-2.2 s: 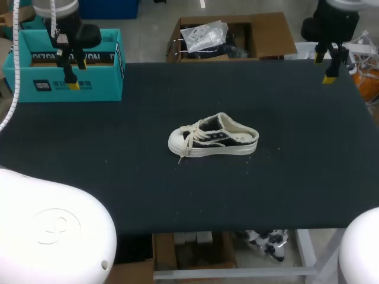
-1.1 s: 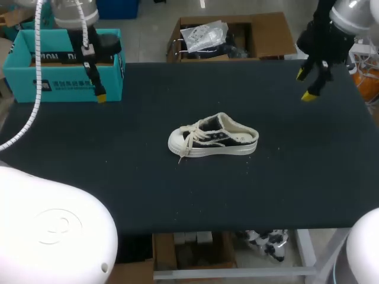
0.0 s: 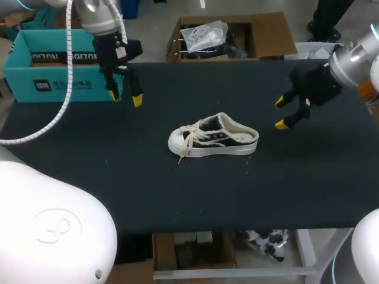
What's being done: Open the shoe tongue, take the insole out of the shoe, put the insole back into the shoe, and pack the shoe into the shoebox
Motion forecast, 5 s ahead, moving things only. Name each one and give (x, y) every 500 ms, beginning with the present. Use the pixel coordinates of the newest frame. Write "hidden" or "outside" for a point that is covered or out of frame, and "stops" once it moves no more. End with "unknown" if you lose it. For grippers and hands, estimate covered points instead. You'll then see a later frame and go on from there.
robot's left gripper: (128, 97) (157, 103) (176, 109) (187, 112) (194, 112) (212, 114) (216, 119) (205, 114) (192, 116) (176, 130) (176, 127)
robot's right gripper: (280, 114) (265, 133) (257, 139) (249, 140) (247, 141) stops

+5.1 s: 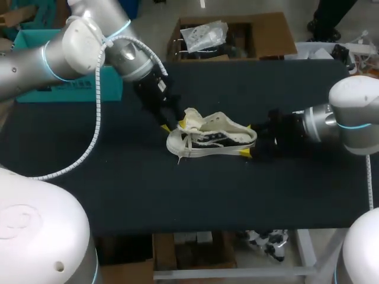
robot's left gripper: (176, 125) (181, 110) (194, 105) (197, 104) (211, 106) (214, 124) (215, 138) (215, 144) (215, 142) (216, 141) (216, 135)

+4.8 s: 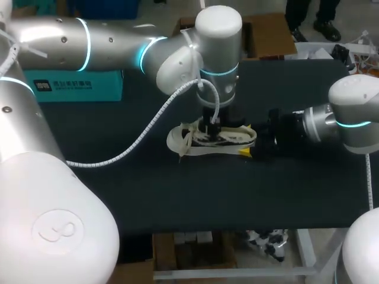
blue and white insole: (213, 139) (215, 135) (217, 132) (221, 130) (227, 135) (227, 135) (227, 135) (228, 134) (228, 132) (230, 129) (233, 124)
robot's left gripper: (215, 138) (219, 133) (222, 120) (225, 122) (234, 126) (243, 131) (251, 133) (250, 132) (250, 125) (246, 121) (247, 114)

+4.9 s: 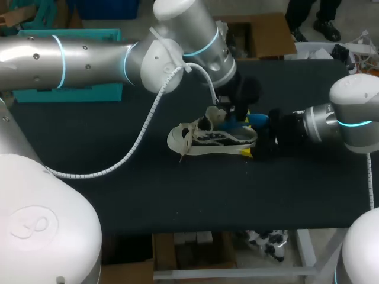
blue and white insole: (232, 126) (238, 116) (245, 105) (251, 95) (221, 87) (191, 79) (165, 78) (145, 87) (125, 96) (128, 94) (146, 85)
robot's left gripper: (247, 117) (250, 105) (260, 85) (257, 79) (231, 63) (195, 55) (143, 67) (112, 81) (104, 87) (109, 89) (133, 78)
robot's right gripper: (246, 141) (250, 138) (269, 136) (281, 126) (277, 115) (260, 104) (234, 110) (226, 114) (224, 115) (222, 116) (227, 116)

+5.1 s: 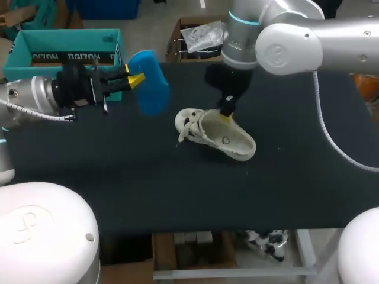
black and white canvas shoe: (216, 133) (216, 138) (218, 139) stops
blue and white insole: (150, 83) (180, 58) (178, 57) (177, 55) (180, 70) (178, 100) (172, 118) (173, 124) (176, 123) (178, 120) (181, 118)
robot's left gripper: (137, 72) (169, 45) (175, 35) (161, 40) (166, 55) (164, 84) (158, 100) (159, 104) (167, 99) stops
robot's right gripper: (228, 116) (228, 124) (228, 130) (232, 129) (245, 126) (252, 127) (255, 135) (256, 133) (254, 136) stops

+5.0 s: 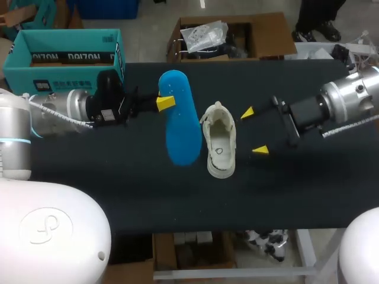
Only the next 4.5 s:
blue and white insole: (181, 118) (181, 118) (187, 116) (204, 112) (217, 120) (222, 125) (230, 134) (234, 147) (231, 154) (225, 162)
robot's left gripper: (168, 97) (168, 97) (168, 97) (194, 97) (207, 106) (213, 111) (195, 107) (184, 105) (187, 100) (190, 99)
robot's right gripper: (252, 136) (245, 135) (244, 134) (235, 136) (231, 139) (232, 142) (239, 151) (243, 161) (239, 168) (233, 173)

